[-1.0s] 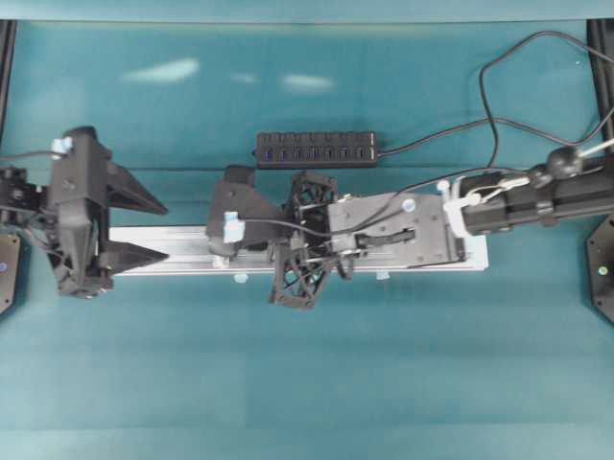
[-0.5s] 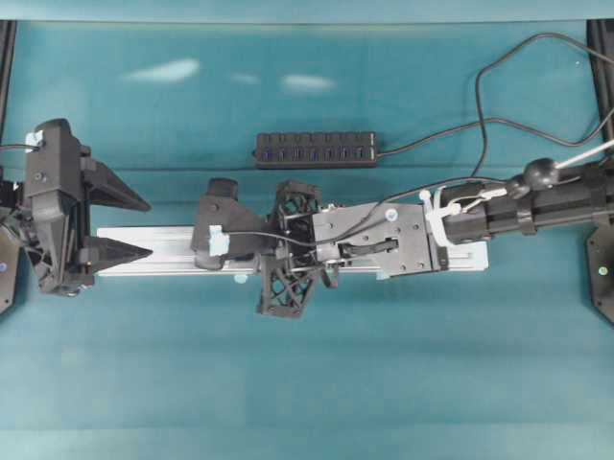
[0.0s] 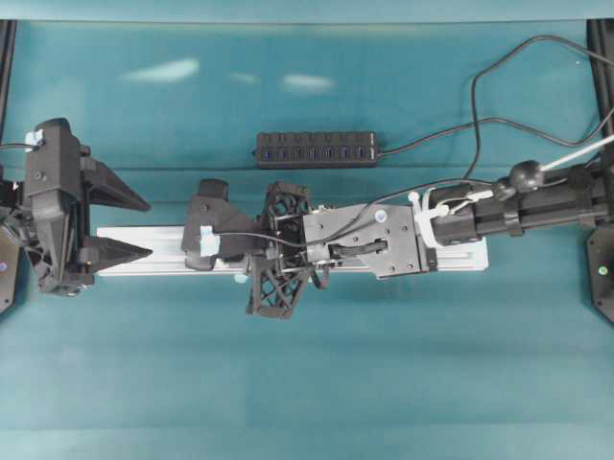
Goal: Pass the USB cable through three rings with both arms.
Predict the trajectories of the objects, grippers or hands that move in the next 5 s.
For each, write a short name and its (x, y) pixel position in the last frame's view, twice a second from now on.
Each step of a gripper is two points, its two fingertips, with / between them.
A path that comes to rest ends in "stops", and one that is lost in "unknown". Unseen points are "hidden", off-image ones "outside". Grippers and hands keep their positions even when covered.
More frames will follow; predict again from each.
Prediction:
black USB cable: (477, 125) (466, 126) (462, 126) (462, 126) (462, 126) (462, 126) (460, 128) (454, 131) (445, 136) stops
robot's left gripper: (146, 204)/(149, 255) (148, 203)/(150, 254) (167, 214)/(170, 265) (197, 226)/(199, 275) (209, 234)/(211, 269) (210, 248)/(211, 262) (207, 249)/(207, 262) (195, 257)/(195, 271) (176, 253)/(176, 267) (171, 251)/(171, 265) (171, 250)/(171, 264)
robot's right gripper: (249, 259)/(249, 258) (229, 256)/(229, 255) (225, 255)/(225, 254) (224, 255)/(224, 254) (224, 256)/(224, 255) (224, 257)/(225, 256) (223, 281)/(229, 248) (232, 285)/(243, 224) (257, 276)/(268, 213) (282, 260)/(292, 195) (285, 262)/(294, 196)

